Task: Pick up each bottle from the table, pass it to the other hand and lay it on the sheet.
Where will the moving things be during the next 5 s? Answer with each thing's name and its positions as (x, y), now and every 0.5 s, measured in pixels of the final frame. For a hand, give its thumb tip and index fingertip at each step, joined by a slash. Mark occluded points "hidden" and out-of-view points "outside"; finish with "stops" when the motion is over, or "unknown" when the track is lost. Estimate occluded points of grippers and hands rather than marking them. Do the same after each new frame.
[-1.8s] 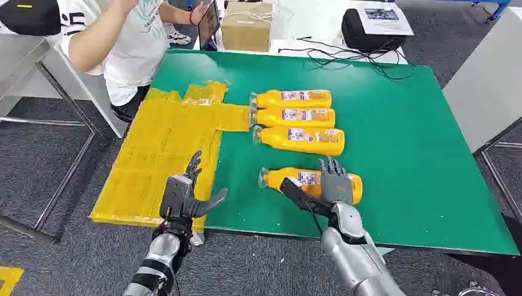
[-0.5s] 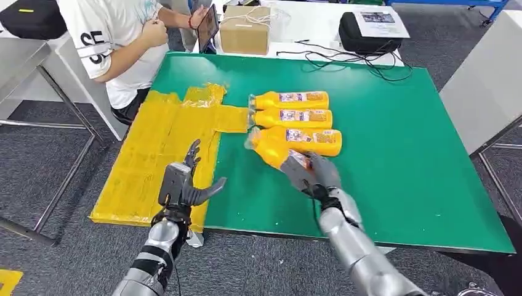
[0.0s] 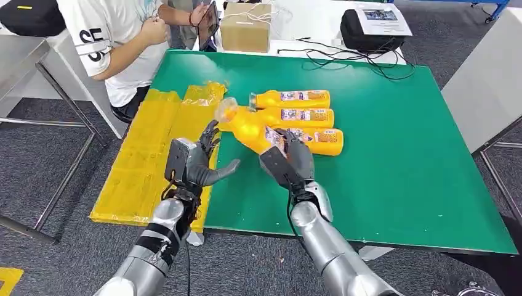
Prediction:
orange detergent bottle: (259, 138) (229, 143) (223, 150) (220, 156) (205, 153) (189, 149) (172, 148) (162, 163) (165, 162) (170, 161) (170, 161)
orange detergent bottle: (299, 140) (299, 140) (299, 140) (301, 141) (303, 155) (305, 171) (307, 184) stops
left robot hand: (239, 161)/(217, 121) (237, 163)/(224, 120) (241, 164)/(229, 124) (239, 168)/(230, 138) (222, 165)/(214, 137) (202, 160)/(195, 132) (185, 158)/(179, 130) (175, 184)/(178, 150) (177, 191)/(189, 154) (180, 191)/(195, 152) (185, 187)/(194, 148)
right robot hand: (268, 157)/(278, 130) (240, 165)/(246, 133) (233, 173)/(240, 141) (229, 179)/(235, 148) (245, 169)/(262, 136) (265, 155)/(296, 119) (282, 144)/(325, 105) (282, 140)/(323, 102) (276, 139)/(316, 97) (272, 140)/(309, 97) (271, 143)/(306, 101)
human hand on the left: (158, 16)/(166, 25) (158, 18)/(167, 26) (188, 31)/(193, 38) (271, 114)/(268, 129) (285, 117)/(285, 131) (280, 95)/(284, 107) (247, 51)/(256, 61) (172, 24)/(179, 31) (151, 17)/(162, 29) (147, 14)/(159, 31) (153, 49)/(162, 63)

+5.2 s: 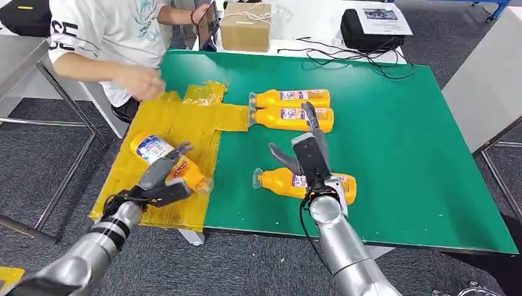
orange detergent bottle: (170, 161) (178, 137) (182, 87) stops
orange detergent bottle: (307, 185) (307, 185) (307, 185) (307, 184) (308, 182) (314, 177) (290, 164) (257, 143) (233, 139) (224, 144) (220, 146)
left robot hand: (188, 185)/(192, 146) (177, 176)/(152, 126) (179, 169)/(153, 127) (179, 169)/(153, 128) (175, 172)/(149, 132) (175, 172)/(149, 134) (186, 166)/(160, 130) (209, 160)/(187, 122) (220, 154)/(197, 126) (226, 161)/(206, 130) (224, 163)/(215, 130)
right robot hand: (271, 145)/(306, 103) (272, 164)/(301, 115) (277, 178)/(296, 153) (284, 185)/(303, 159) (294, 186)/(314, 157) (302, 184)/(320, 162) (290, 173)/(302, 153) (263, 160)/(274, 135) (243, 157)/(253, 132) (231, 165)/(242, 138) (227, 168)/(239, 143)
human hand on the left: (157, 72)/(165, 84) (154, 111)/(150, 125) (159, 78)/(159, 93) (157, 66)/(159, 76) (153, 61)/(156, 72) (153, 62)/(156, 73) (151, 63)/(154, 74) (153, 65)/(157, 75) (153, 64)/(158, 74) (184, 57)/(190, 68) (229, 82)/(230, 94)

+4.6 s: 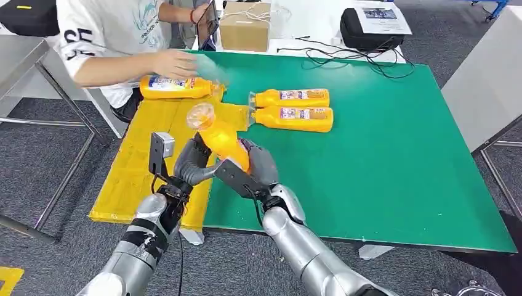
orange detergent bottle: (223, 145) (220, 147) (217, 149) (196, 141) (175, 133) (157, 122) (159, 138) (157, 149) (153, 158) (159, 158) (164, 155)
orange detergent bottle: (293, 119) (296, 121) (299, 124) (301, 130) (303, 136) (309, 173) (306, 189) stops
left robot hand: (227, 163)/(208, 131) (223, 164)/(217, 130) (220, 164)/(227, 128) (203, 150)/(193, 123) (186, 136)/(159, 117) (173, 129)/(135, 112) (172, 153)/(164, 122) (168, 170)/(177, 141) (163, 185)/(182, 160) (164, 189)/(190, 163) (167, 188)/(198, 161)
right robot hand: (229, 167)/(241, 140) (226, 168)/(238, 144) (223, 169)/(236, 148) (233, 163)/(257, 131) (243, 157)/(278, 115) (261, 155)/(301, 109) (265, 154)/(305, 108) (261, 152)/(298, 103) (256, 151)/(290, 98) (252, 151)/(284, 96) (249, 152)/(281, 97)
human hand on the left: (192, 56)/(197, 66) (238, 88)/(239, 101) (285, 121)/(280, 136) (284, 125)/(279, 140) (283, 128)/(278, 144) (282, 157)/(282, 181) (281, 174)/(278, 195) (219, 119)/(222, 135) (141, 47)/(153, 58) (124, 32)/(139, 42) (122, 34)/(138, 44)

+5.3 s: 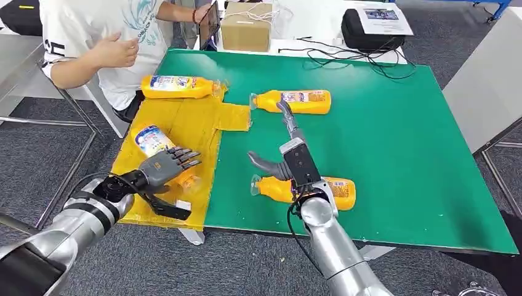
orange detergent bottle: (164, 155) (169, 143) (170, 126) (168, 109) (170, 107) stops
orange detergent bottle: (304, 191) (304, 191) (305, 190) (306, 188) (308, 187) (316, 181) (310, 173) (263, 141) (238, 133) (218, 138) (210, 146)
left robot hand: (168, 189)/(201, 161) (169, 182)/(167, 138) (172, 177)/(149, 125) (175, 174)/(152, 129) (172, 173)/(148, 131) (171, 173)/(146, 132) (177, 168)/(153, 125) (200, 163)/(179, 120) (220, 152)/(198, 120) (228, 152)/(217, 113) (227, 159)/(225, 122)
right robot hand: (249, 153)/(281, 101) (254, 162)/(280, 119) (263, 173)/(285, 140) (277, 184)/(298, 157) (291, 189)/(312, 161) (303, 195)/(324, 168) (305, 182)/(316, 160) (268, 157)/(278, 135) (247, 154)/(258, 125) (231, 161)/(239, 131) (222, 168)/(229, 142)
human hand on the left: (120, 34)/(137, 43) (137, 81)/(139, 96) (143, 103)/(141, 121) (136, 94)/(143, 111) (135, 93)/(145, 109) (135, 92)/(146, 108) (134, 95)/(144, 110) (134, 93)/(145, 109) (163, 72)/(173, 86) (253, 83)/(252, 97) (286, 95)/(280, 111)

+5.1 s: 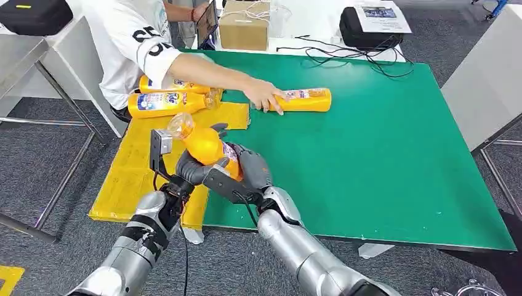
orange detergent bottle: (209, 148) (200, 151) (163, 138) (146, 149) (135, 170) (139, 168) (152, 162) (151, 163) (147, 167) (143, 171) (148, 158)
orange detergent bottle: (293, 100) (311, 131) (302, 183) stops
left robot hand: (227, 161)/(226, 125) (217, 152)/(193, 128) (182, 151)/(150, 124) (162, 168)/(153, 135) (147, 192)/(160, 159) (148, 192)/(168, 156) (151, 190)/(172, 153) (153, 191)/(174, 155) (160, 197)/(175, 158) (162, 204)/(167, 159) (166, 196)/(159, 149)
right robot hand: (220, 169)/(228, 144) (228, 170)/(254, 126) (255, 155)/(293, 109) (268, 151)/(308, 104) (266, 146)/(303, 97) (261, 147)/(295, 97) (258, 149)/(290, 99) (257, 151)/(289, 101) (257, 152)/(289, 103) (259, 153)/(288, 110) (267, 163)/(293, 127)
human hand on the left: (289, 96)/(282, 114) (294, 126)/(292, 142) (273, 148)/(269, 173) (226, 73)/(234, 80) (112, 21)/(134, 22) (109, 26)/(132, 26) (109, 28)/(132, 28) (113, 31)/(138, 34) (117, 44)/(137, 49) (127, 104)/(124, 117) (135, 121)/(126, 136)
second person's hand: outside outside outside (513, 232)/(512, 243) (505, 225)/(502, 238) (505, 220)/(503, 234) (509, 221)/(508, 236) (517, 234)/(513, 243) outside outside outside

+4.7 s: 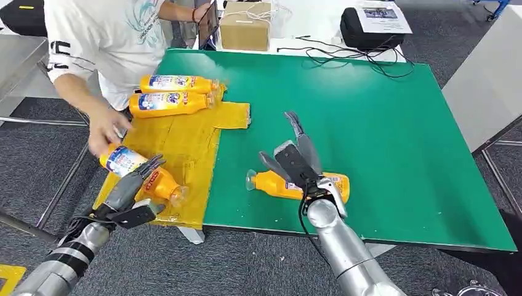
orange detergent bottle: (142, 173) (153, 148) (163, 123) stops
orange detergent bottle: (300, 186) (301, 184) (302, 182) (302, 182) (309, 171) (286, 161) (260, 151) (234, 141) (213, 134) (207, 137) (192, 133)
left robot hand: (163, 206)/(164, 159) (168, 189)/(156, 141) (173, 172)/(148, 123) (170, 171)/(145, 124) (173, 172)/(149, 126) (184, 161)/(165, 115) (201, 157)/(186, 112) (218, 152)/(207, 108) (231, 150)/(225, 108) (228, 155)/(225, 118) (212, 145)/(198, 119)
right robot hand: (260, 153)/(288, 113) (272, 170)/(296, 136) (284, 186)/(305, 159) (300, 189)/(321, 159) (311, 186)/(329, 162) (297, 174)/(308, 155) (274, 169)/(284, 145) (251, 165)/(260, 136) (231, 163)/(239, 131) (223, 171)/(231, 136) (232, 170)/(250, 129)
human hand on the left: (131, 128)/(119, 144) (137, 117)/(131, 130) (142, 105)/(143, 117) (121, 48)/(127, 57) (125, 56)/(130, 61) (129, 61)/(134, 68) (131, 61)/(136, 67) (134, 60)/(138, 67) stops

